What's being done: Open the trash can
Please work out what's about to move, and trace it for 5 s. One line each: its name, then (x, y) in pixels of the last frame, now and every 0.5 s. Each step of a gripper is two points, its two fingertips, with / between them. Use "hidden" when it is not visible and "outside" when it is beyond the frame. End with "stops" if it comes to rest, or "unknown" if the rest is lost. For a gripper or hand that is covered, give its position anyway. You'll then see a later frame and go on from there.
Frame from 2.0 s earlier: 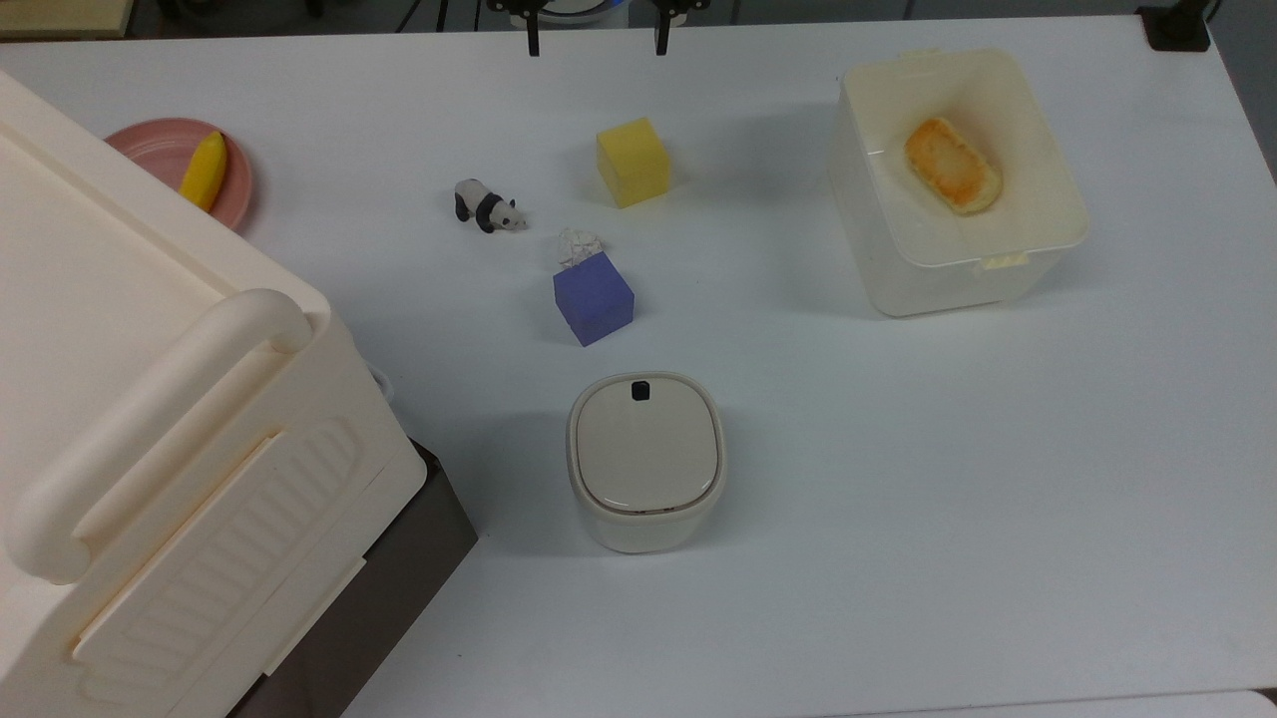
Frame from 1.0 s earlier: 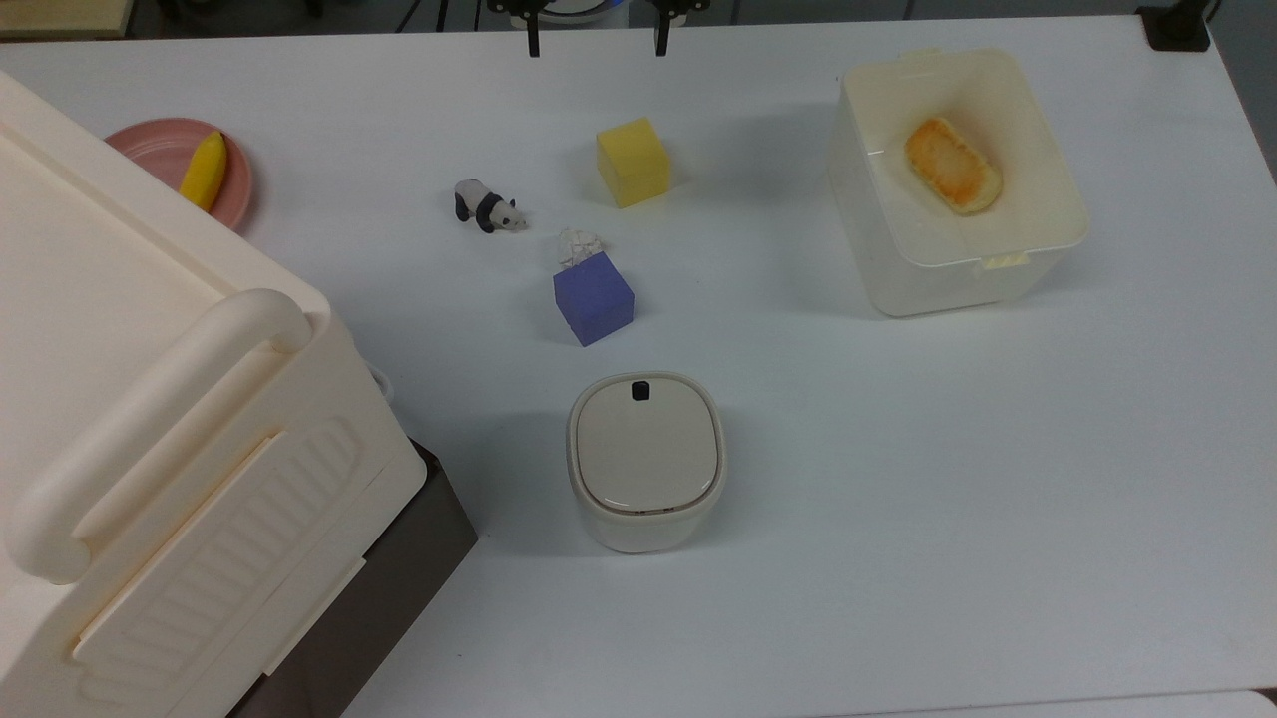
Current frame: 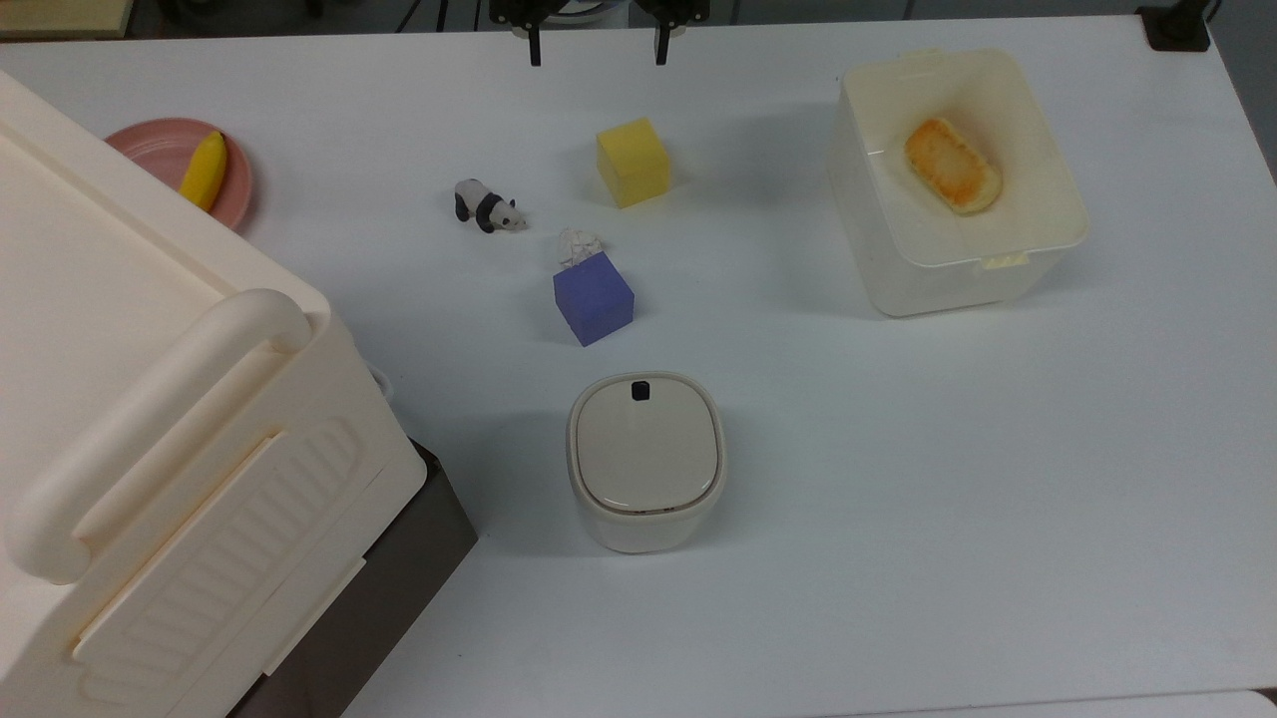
gripper: (543, 63)/(655, 64) (544, 64)/(655, 64) (544, 64)/(656, 64) (580, 75)/(637, 73) (605, 83)/(606, 83) (586, 216)/(587, 216) (579, 287)/(580, 286) (563, 330)/(564, 330) (590, 359)/(591, 359) (622, 368)/(623, 368) (653, 407)/(653, 406)

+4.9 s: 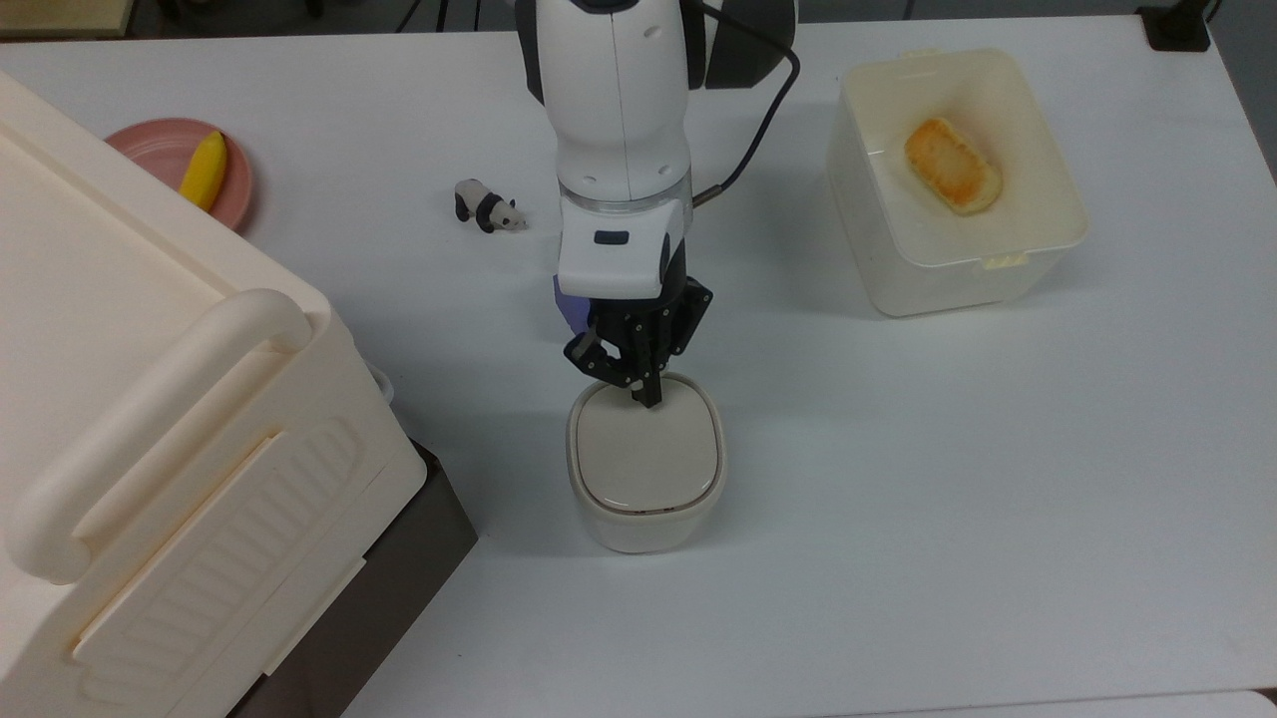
gripper: (648, 402)/(649, 401) (650, 410)/(650, 410) (649, 414)/(650, 414) (650, 415)/(650, 415) (653, 415)/(654, 414) (666, 410)/(667, 409) (662, 375)/(663, 375) (642, 198)/(644, 198) (605, 107)/(606, 107) (594, 35)/(595, 35) (549, 16)/(577, 15)

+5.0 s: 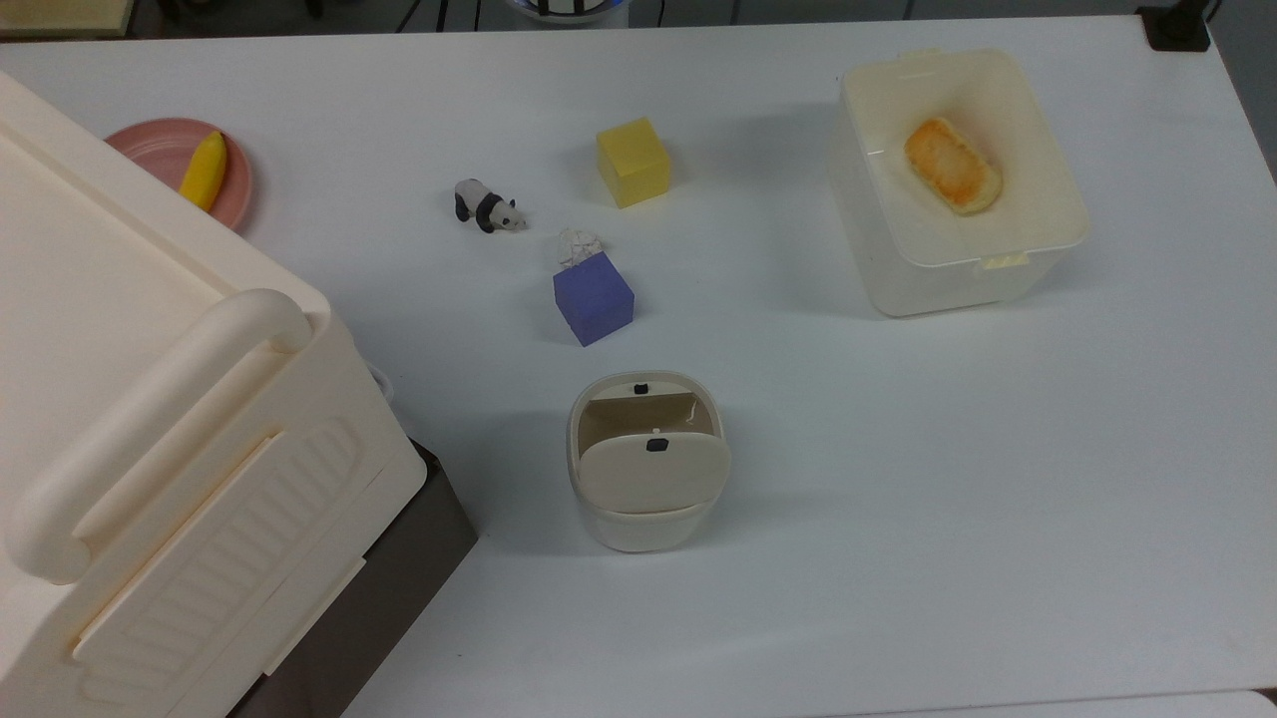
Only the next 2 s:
gripper: (549, 16)/(577, 15) outside/(588, 3) outside/(579, 0) stops

